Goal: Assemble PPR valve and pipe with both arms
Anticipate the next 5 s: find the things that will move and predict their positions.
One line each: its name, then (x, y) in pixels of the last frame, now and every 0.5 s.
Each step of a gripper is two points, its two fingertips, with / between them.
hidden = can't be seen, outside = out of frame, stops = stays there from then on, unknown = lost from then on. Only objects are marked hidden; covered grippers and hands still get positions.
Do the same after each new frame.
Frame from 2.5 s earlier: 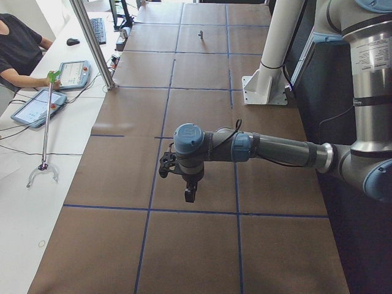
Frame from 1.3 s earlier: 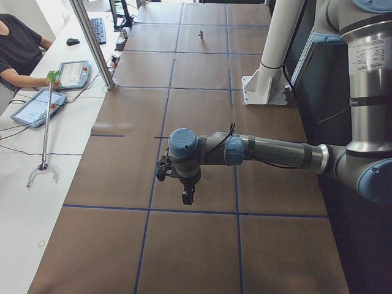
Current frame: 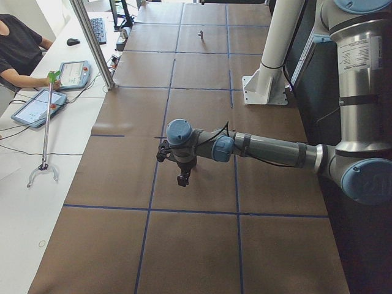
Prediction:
white and brass PPR valve: (193, 160) (193, 160) (193, 160) (193, 160) (193, 156) (194, 140) (194, 125) (195, 110) (198, 97) (200, 85) (200, 80)
robot's left gripper: (187, 184)/(194, 165) (188, 169)/(193, 152) (189, 162)/(193, 146) (191, 163)/(194, 149) (191, 162)/(193, 151) (191, 158)/(193, 152) (189, 140)/(191, 135) (198, 106)/(198, 100) (205, 85)/(205, 81) (203, 81)/(203, 76) (202, 80)/(202, 76)

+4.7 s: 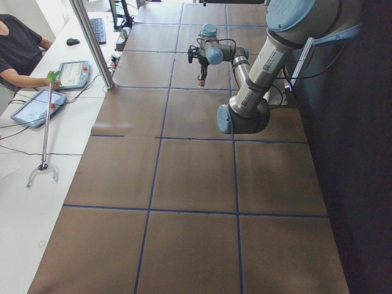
robot's left gripper: (203, 80)/(203, 76) (201, 80)/(201, 77) (200, 82)/(200, 78) (200, 82)/(200, 78) (201, 82)/(200, 76) (201, 79)/(201, 70) (203, 76)/(203, 66) stops
robot's right gripper: (205, 6)/(203, 2) (205, 6)/(203, 2) (205, 6)/(203, 2) (205, 6)/(203, 2) (205, 7)/(203, 2) (204, 8)/(203, 4) (201, 17)/(200, 12) (199, 28)/(199, 22) (201, 34)/(201, 27) (202, 35)/(202, 29) (202, 35)/(202, 33)

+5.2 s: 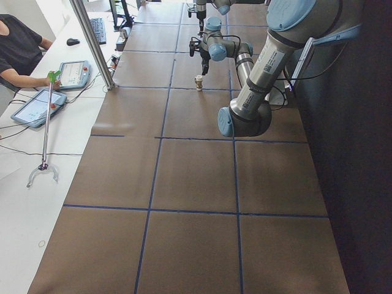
small metal pipe fitting: (201, 35) (195, 37) (197, 45) (198, 55) (199, 64) (199, 69) (199, 71) (199, 72) stops
robot's left gripper: (204, 75)/(203, 65) (206, 77)/(206, 66) (207, 82)/(207, 71) (207, 85)/(207, 74) stops
robot's right gripper: (202, 34)/(202, 33) (196, 36)/(196, 35) (196, 51)/(196, 50) (196, 62)/(197, 60) (198, 67)/(200, 66) (200, 70)/(201, 68) (199, 71)/(201, 69) stops

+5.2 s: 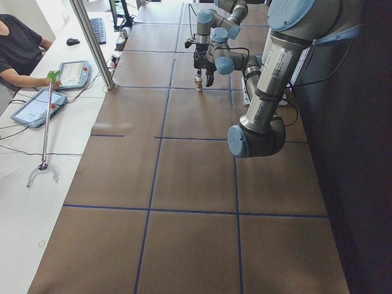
robot's left gripper: (208, 87)/(207, 76) (208, 87)/(207, 76) (209, 90)/(209, 79) (206, 101)/(207, 90) (196, 117)/(200, 106) (181, 139)/(188, 126) (169, 185)/(178, 169) (171, 200)/(176, 179) (170, 197)/(176, 176) (175, 200)/(181, 180) (179, 205)/(185, 184)
robot's right gripper: (199, 73)/(203, 69) (198, 72)/(202, 66) (195, 53)/(200, 49) (195, 33)/(198, 29) (188, 19)/(189, 13) (189, 5)/(188, 0) (193, 2)/outside stops

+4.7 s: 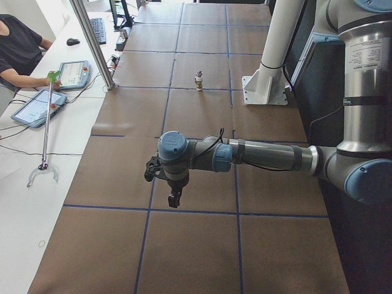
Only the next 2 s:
robot's left gripper: (177, 204)/(184, 183) (179, 204)/(186, 184) (186, 207)/(192, 186) (190, 209)/(196, 188) (193, 203)/(199, 182)

